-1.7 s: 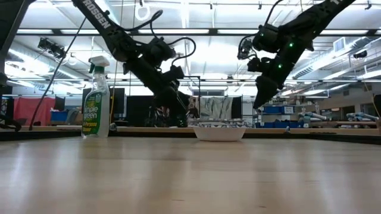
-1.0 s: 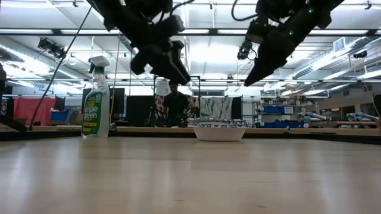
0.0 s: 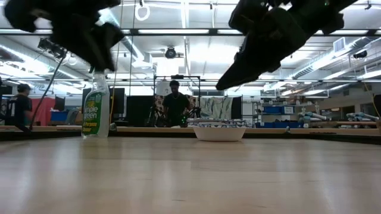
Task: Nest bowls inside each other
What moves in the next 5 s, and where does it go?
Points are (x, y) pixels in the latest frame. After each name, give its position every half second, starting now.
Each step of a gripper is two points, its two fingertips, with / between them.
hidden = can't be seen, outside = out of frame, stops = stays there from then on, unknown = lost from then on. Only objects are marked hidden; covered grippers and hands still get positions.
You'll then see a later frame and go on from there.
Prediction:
blue-patterned paper bowl: hidden hidden hidden hidden hidden hidden (3, 131) (39, 133) (99, 109) (160, 85) (206, 80)
robot's left gripper: (113, 72)/(103, 71) (42, 87)/(20, 80) outside outside outside outside outside (35, 119)/(36, 116) (92, 109)/(94, 107) (150, 85)/(152, 82) (186, 84)/(188, 82)
robot's right gripper: (219, 85)/(216, 88) (212, 93)/(210, 96) (197, 64)/(195, 72) (146, 59)/(146, 67) (146, 72)/(147, 78) (139, 63)/(139, 71) (121, 68)/(120, 70) (154, 112)/(149, 105) (160, 133)/(161, 134) (208, 83)/(208, 84) (234, 86)/(237, 86)

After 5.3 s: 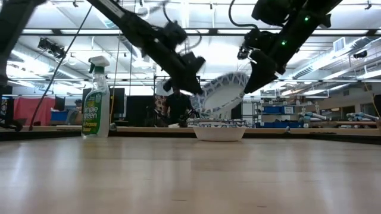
stack of blue-patterned paper bowls: (219, 130) (214, 131) stops
blue-patterned paper bowl: (220, 95) (215, 115) (212, 109) (210, 119) (210, 127) stops
robot's left gripper: (200, 94)/(202, 93) (198, 113)/(200, 113) (195, 102)/(197, 100) (191, 116)/(193, 115) (199, 104)/(203, 102) (211, 111)/(213, 111) (211, 128)/(214, 129) (211, 117)/(213, 118) (199, 73)/(201, 74) (172, 55)/(172, 52) (166, 62)/(166, 59)
robot's right gripper: (245, 93)/(249, 92) (251, 98)/(255, 97) (250, 97)/(254, 97) (247, 95)/(251, 95) (252, 89)/(254, 90) (262, 88)/(263, 89) (258, 83)/(259, 85) (256, 79)/(257, 81) (238, 83)/(241, 85) (207, 117)/(212, 117) (213, 139)/(217, 138)

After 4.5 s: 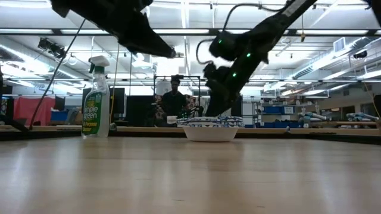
robot's left gripper: (172, 55)/(172, 52) (166, 62)/(166, 59) (165, 64)/(165, 61) (174, 70)/(175, 67) (182, 54)/(181, 53) (170, 40)/(163, 38) (144, 61)/(131, 61) (119, 41)/(98, 35) (120, 25)/(99, 17) (126, 9)/outside (126, 7)/outside
robot's right gripper: (207, 117)/(212, 117) (213, 139)/(217, 138) (219, 95)/(222, 97) (263, 89)/(261, 91) (269, 80)/(272, 87) (252, 77)/(260, 85) (284, 85)/(297, 87) (350, 77)/(369, 78) outside outside outside

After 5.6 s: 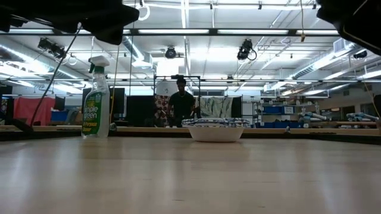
robot's left gripper: (137, 14)/(121, 3) (141, 15)/(126, 3) (127, 5)/outside (112, 19)/(87, 11) (112, 18)/(87, 9) outside outside outside outside (143, 12)/outside (144, 23)/(132, 10)

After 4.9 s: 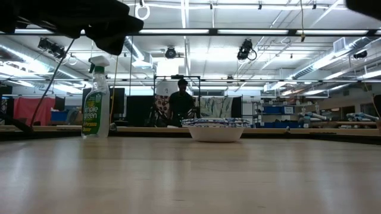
blue-patterned paper bowl: hidden hidden hidden hidden hidden (380, 131) (380, 131) (380, 131) (380, 131) (380, 129) (376, 123)
robot's left gripper: (142, 25)/(129, 12) (185, 35)/(180, 20) (277, 25)/(286, 7) (281, 33)/(292, 17) (295, 27)/(308, 10) (329, 51)/(348, 40) (319, 68)/(335, 60) (372, 117)/outside (343, 140)/(365, 142) (350, 131)/(373, 132) (328, 128)/(344, 131)

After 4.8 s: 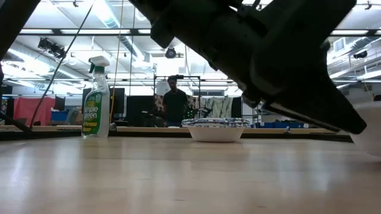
blue-patterned paper bowl: (380, 128) (370, 115) (353, 116) (333, 119) (307, 113) (270, 99) (237, 95) (219, 105) (216, 125) stops
robot's left gripper: (343, 127)/(363, 129) (312, 113)/(325, 115) (276, 131)/(283, 138) (263, 135)/(267, 144) (250, 112)/(253, 119) (227, 104)/(229, 110) (201, 96)/(202, 101) (194, 105)/(196, 110) (182, 116)/(182, 119) (189, 108)/(189, 112) (191, 119)/(192, 122)
robot's right gripper: outside outside outside outside (373, 119)/(361, 112) (310, 103)/(306, 95) (271, 88)/(272, 80) (249, 98)/(251, 92) (255, 107)/(256, 102) (249, 105)/(251, 101) (247, 124)/(250, 121)

